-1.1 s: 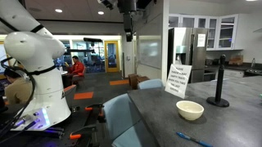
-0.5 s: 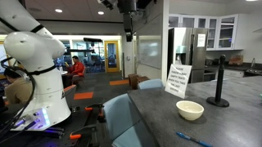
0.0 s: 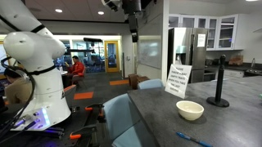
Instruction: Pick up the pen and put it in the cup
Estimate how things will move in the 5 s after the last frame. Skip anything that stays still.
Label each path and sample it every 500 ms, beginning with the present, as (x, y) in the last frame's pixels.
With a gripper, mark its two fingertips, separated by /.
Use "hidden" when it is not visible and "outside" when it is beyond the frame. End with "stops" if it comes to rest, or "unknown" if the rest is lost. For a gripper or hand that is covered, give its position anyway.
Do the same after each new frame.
blue pen: (194, 139) (194, 139) (194, 139) (194, 139) (194, 139) (194, 139) (194, 139) (194, 139) (202, 134) (209, 115) (206, 107)
gripper: (136, 42)/(136, 40) (155, 67)/(157, 62) (164, 95)/(167, 87) (171, 112)/(174, 102) (172, 113)/(174, 103) (185, 129)/(186, 117) outside/(199, 134) (203, 145)/(203, 141) (208, 141)/(208, 138) (219, 116)/(218, 114) (213, 107)/(213, 106)

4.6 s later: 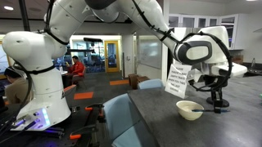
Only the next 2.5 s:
blue pen: (210, 111) (205, 106) (201, 106) (198, 107) stops
gripper: (218, 113)/(218, 111) (212, 106)/(211, 105) (206, 107)/(206, 106) (206, 108)/(204, 105) (205, 107)/(202, 99) (196, 102)/(194, 94)

